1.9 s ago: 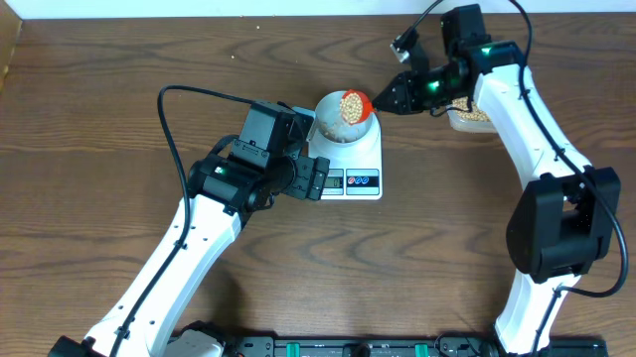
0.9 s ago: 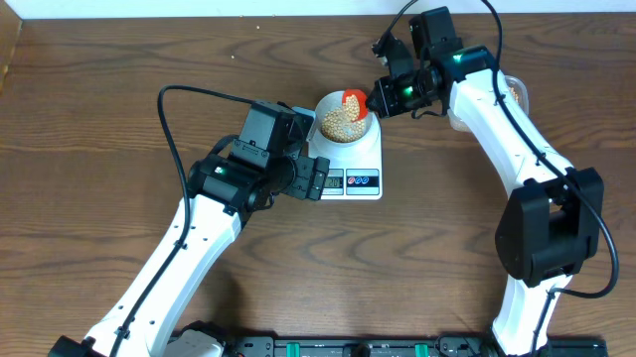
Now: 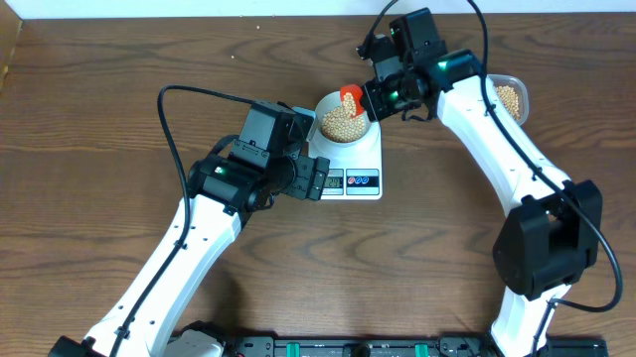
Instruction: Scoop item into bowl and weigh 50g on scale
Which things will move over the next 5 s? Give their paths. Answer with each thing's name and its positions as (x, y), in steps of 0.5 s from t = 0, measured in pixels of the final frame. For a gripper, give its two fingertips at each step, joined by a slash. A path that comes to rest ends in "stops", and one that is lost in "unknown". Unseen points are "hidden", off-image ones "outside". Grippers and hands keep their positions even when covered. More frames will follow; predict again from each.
red scoop: (357, 100) (352, 99) hidden hidden (462, 76) (492, 94) (484, 101) (492, 97) (498, 93) (487, 90) (464, 83)
robot's right gripper: (363, 102)/(363, 102) (358, 108)/(358, 108) (355, 109)/(355, 109) (375, 88)/(375, 88) (487, 82)/(487, 82) (495, 98)/(495, 98) (481, 103)/(481, 103) (501, 99)/(501, 99) (505, 94)/(505, 94) (509, 95)/(509, 95) (496, 86)/(496, 86)

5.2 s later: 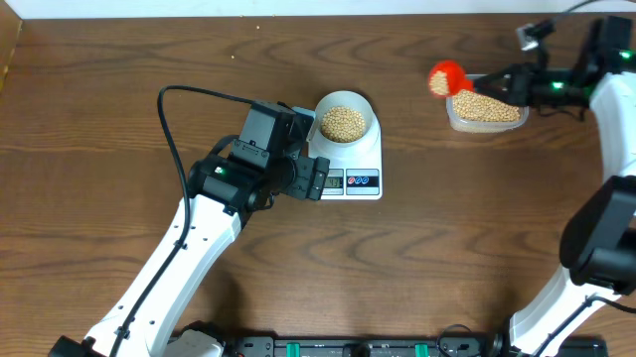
red scoop: (454, 80) (387, 86) (366, 97) (358, 105) (358, 105) (352, 106) (351, 107) (357, 102) stops
robot's right gripper: (475, 84)/(475, 84) (408, 87)/(408, 87) (382, 97)/(382, 97) (370, 106)/(370, 106) (368, 106)/(368, 106) (362, 108)/(362, 108) (362, 108)/(362, 108) (372, 101)/(372, 101) (371, 102)/(371, 102) stops

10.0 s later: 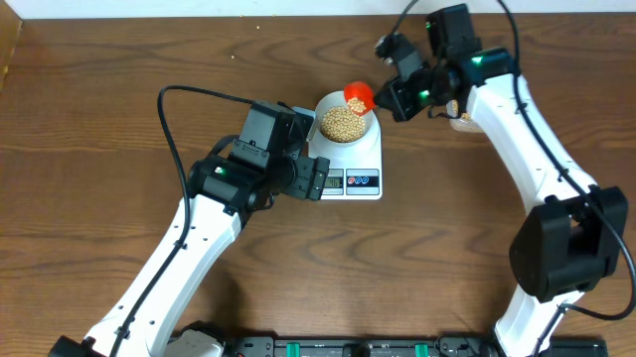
red scoop: (364, 98) (367, 95) (366, 96) (362, 98) (360, 99) (358, 101) (358, 102) (357, 102) (356, 103) (355, 104) (352, 106)
robot's right gripper: (376, 100)/(376, 100) (383, 95)/(383, 95) (382, 95)/(382, 95) (372, 100)/(372, 100) (369, 103)/(369, 103) (368, 103)/(368, 103) (369, 103)/(369, 103) (366, 105)/(366, 105) stops

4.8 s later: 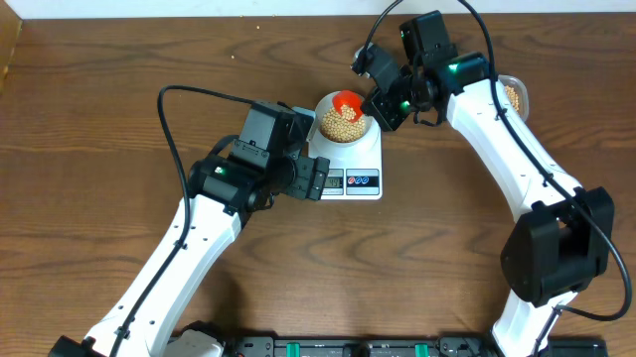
red scoop: (353, 106) (352, 106) (352, 104) (357, 99) (360, 97) (377, 87) (447, 91) (508, 93) hidden hidden (391, 69)
robot's right gripper: (364, 108)/(364, 108) (365, 107)/(365, 107) (363, 106)/(363, 106) (377, 98)/(377, 98) (376, 98)/(376, 98) (389, 90)/(389, 90) (510, 83)/(510, 83) (514, 95)/(514, 95) (500, 87)/(500, 87) (493, 89)/(493, 89) (420, 68)/(420, 68)

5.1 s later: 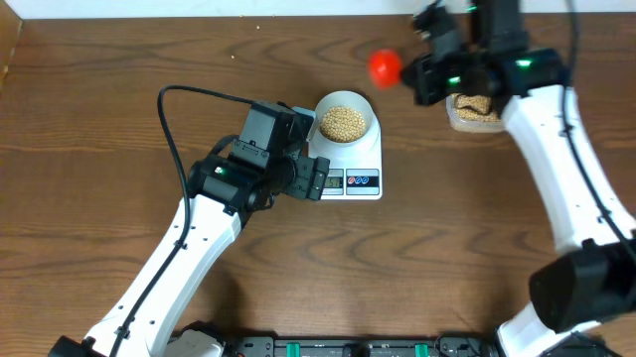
red scoop: (391, 69) (373, 78) (360, 84) (358, 91) (356, 100) (356, 107) (354, 110) (354, 112) (351, 112) stops
robot's right gripper: (399, 77)/(399, 77) (371, 93)/(371, 93) (370, 89)/(370, 89) (369, 92)/(369, 92) (366, 106)/(366, 106) (365, 109)/(365, 109) (362, 112)/(362, 112) (363, 115)/(363, 115) (359, 116)/(359, 116) stops

